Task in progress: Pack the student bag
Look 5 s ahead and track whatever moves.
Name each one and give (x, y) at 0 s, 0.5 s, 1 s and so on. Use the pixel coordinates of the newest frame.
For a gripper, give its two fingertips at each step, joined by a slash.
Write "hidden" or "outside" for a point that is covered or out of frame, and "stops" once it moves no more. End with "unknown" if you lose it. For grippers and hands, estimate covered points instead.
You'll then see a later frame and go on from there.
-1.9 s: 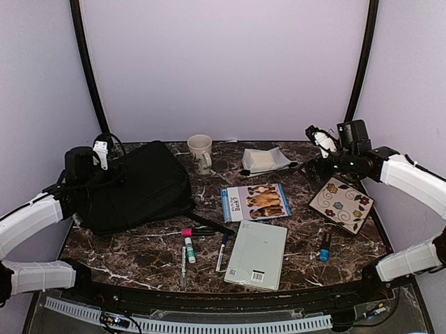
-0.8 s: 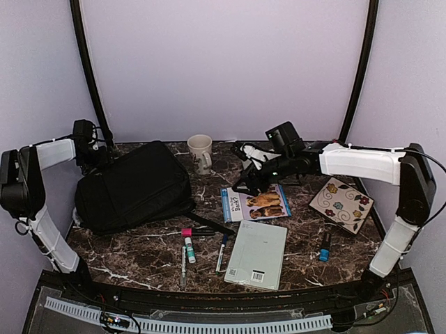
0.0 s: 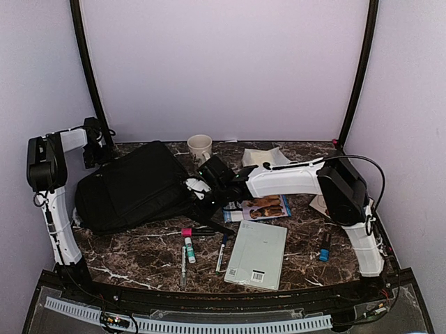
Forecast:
black backpack: (135, 189) (132, 193) (131, 191) (131, 190) (131, 190) (132, 191) (135, 198) (137, 201) stops
robot's left gripper: (95, 166)/(112, 161) (94, 179)/(110, 173) (99, 196)/(115, 188) (87, 181)/(104, 174) (77, 183)/(94, 177) (88, 193)/(103, 185) (93, 210)/(108, 201) (100, 227)/(115, 216) (94, 213)/(109, 202) (98, 212)/(112, 201) (145, 179)/(155, 170)
robot's right gripper: (191, 214)/(198, 206) (177, 209)/(186, 200) (179, 185)/(190, 176) (174, 186)/(184, 174) (178, 213)/(185, 200) (177, 221)/(185, 211) (174, 208)/(183, 199) (176, 194)/(186, 184) (170, 181)/(182, 169) (207, 201)/(213, 184) (273, 186)/(279, 174)

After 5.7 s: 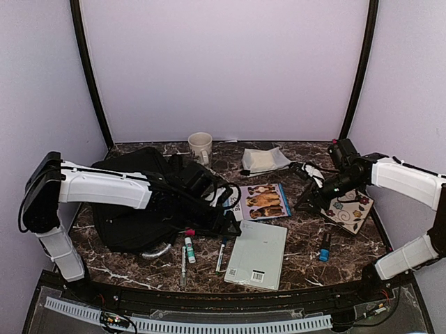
pale green notebook: (256, 255) (256, 255) (256, 255) (257, 254) (258, 248) (260, 238) (261, 233) (262, 233) (265, 232) (263, 230) (253, 203)
dog picture book: (255, 202) (255, 202) (255, 202) (255, 202) (256, 202) (253, 199) (247, 194) stops
robot's left gripper: (223, 233)/(239, 234) (228, 247)/(244, 246) (228, 251)/(245, 247) (233, 252)/(250, 249) (237, 239)/(254, 237) (239, 231)/(255, 230) (234, 236)/(252, 232) (237, 237)/(252, 230) (247, 235)/(256, 228) (251, 227)/(254, 224) (246, 213)/(250, 210)
robot's right gripper: (295, 208)/(298, 201) (286, 241)/(287, 236) (284, 250)/(285, 246) (283, 248)/(284, 245) (284, 243)/(285, 239) (285, 232)/(287, 228) (287, 223)/(289, 219) (287, 223)/(289, 219) (287, 223)/(290, 219) (288, 222)/(291, 218) (299, 189)/(308, 181)

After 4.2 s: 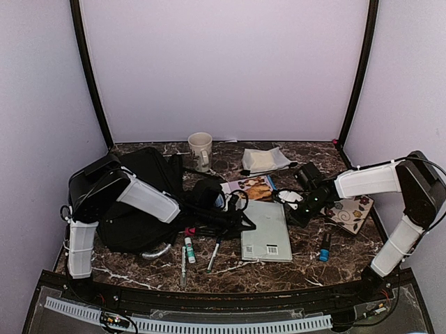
pale green notebook: (266, 231) (261, 228) (246, 178) (237, 147) (235, 141) (233, 133) (233, 137) (235, 144) (246, 161) (255, 176) (255, 182)
robot's left gripper: (249, 234)/(255, 229) (249, 227)/(252, 224) (244, 184)/(247, 182) (222, 145)/(224, 144) (219, 144)/(221, 143) (215, 135)/(215, 133) (215, 140)/(216, 137) (216, 142)/(216, 139) (193, 153)/(204, 149) (156, 197)/(169, 206) (156, 219)/(168, 233)
robot's right gripper: (287, 223)/(290, 219) (293, 221)/(297, 216) (293, 163)/(304, 154) (277, 138)/(284, 135) (261, 152)/(260, 153) (260, 151)/(254, 156) (252, 148)/(250, 153) (249, 152)/(248, 154) (263, 162)/(264, 165) (270, 185)/(271, 187) (269, 190)/(270, 191)

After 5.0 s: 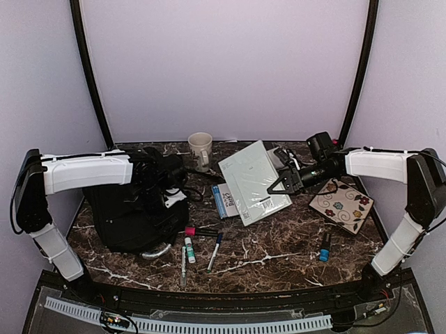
black backpack: (138, 201) (138, 201) (139, 200) (142, 197) (145, 193) (148, 191) (147, 190) (147, 190) (147, 190) (139, 197) (129, 207)
pale green notebook: (255, 183) (255, 184) (251, 188) (227, 207) (203, 227) (184, 240) (175, 237) (166, 234) (159, 230) (153, 219) (149, 213)
robot's left gripper: (156, 219)/(168, 233) (156, 218)/(166, 233) (159, 225)/(161, 230) (157, 207)/(157, 207) (156, 177)/(156, 177) (163, 171)/(163, 172) (154, 176)/(154, 176) (148, 181)/(148, 181) (147, 182)/(147, 182) (147, 188)/(147, 188) (150, 189)/(150, 189)
robot's right gripper: (269, 191)/(270, 192) (269, 192)/(270, 193) (269, 193)/(270, 193) (254, 202)/(256, 202) (227, 222)/(229, 223) (194, 240)/(197, 240) (176, 231)/(179, 233) (174, 235)/(177, 237) (166, 226)/(169, 229) (159, 220)/(162, 223) (161, 214)/(164, 216)

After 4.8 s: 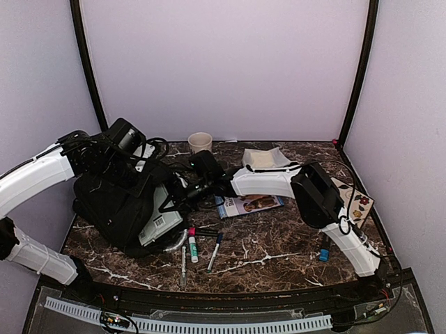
black backpack: (130, 206) (128, 210) (127, 214) (131, 212) (132, 213) (133, 214) (134, 214) (134, 212) (134, 212) (134, 212) (136, 209)
pale green notebook: (150, 211) (146, 218) (143, 225) (150, 224) (152, 226) (152, 227) (153, 228) (153, 229) (152, 229) stops
white and green glue stick: (193, 249) (198, 249) (202, 248) (197, 249) (200, 249) (203, 248) (199, 249) stops
robot's left gripper: (150, 189)/(150, 189) (152, 188)/(152, 188) (149, 191)/(149, 191) (156, 188)/(156, 188) (158, 196)/(158, 196) (165, 203)/(165, 203) (164, 201)/(164, 201) (161, 200)/(161, 200) (151, 188)/(164, 199) (144, 206)/(158, 214) (144, 203)/(144, 204)
robot's right gripper: (161, 211)/(164, 213) (155, 224)/(159, 226) (156, 225)/(162, 229) (166, 217)/(177, 221) (186, 199)/(191, 202) (186, 185)/(191, 181) (173, 192)/(176, 187) (170, 199)/(172, 192) (168, 193)/(169, 192) (168, 189)/(168, 189) (168, 188)/(169, 187)

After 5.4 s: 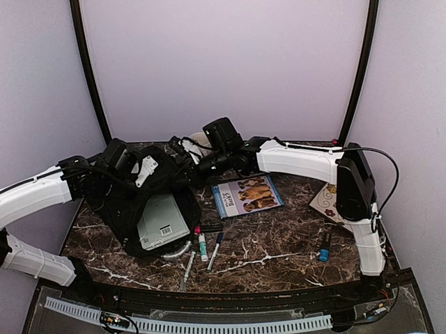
black backpack: (145, 200) (149, 198) (152, 199) (156, 199) (157, 199) (158, 200) (158, 200) stops
pale green notebook: (159, 216) (161, 214) (162, 216) (162, 213) (161, 202) (159, 191) stops
robot's right gripper: (173, 183)/(174, 182) (190, 190)/(193, 179) (192, 240)/(189, 227) (177, 246)/(172, 230) (175, 241)/(172, 228) (169, 218)/(168, 210) (164, 206)/(164, 200) (166, 222)/(166, 212) (186, 247)/(186, 236) (231, 215)/(233, 201) (238, 216)/(239, 204)

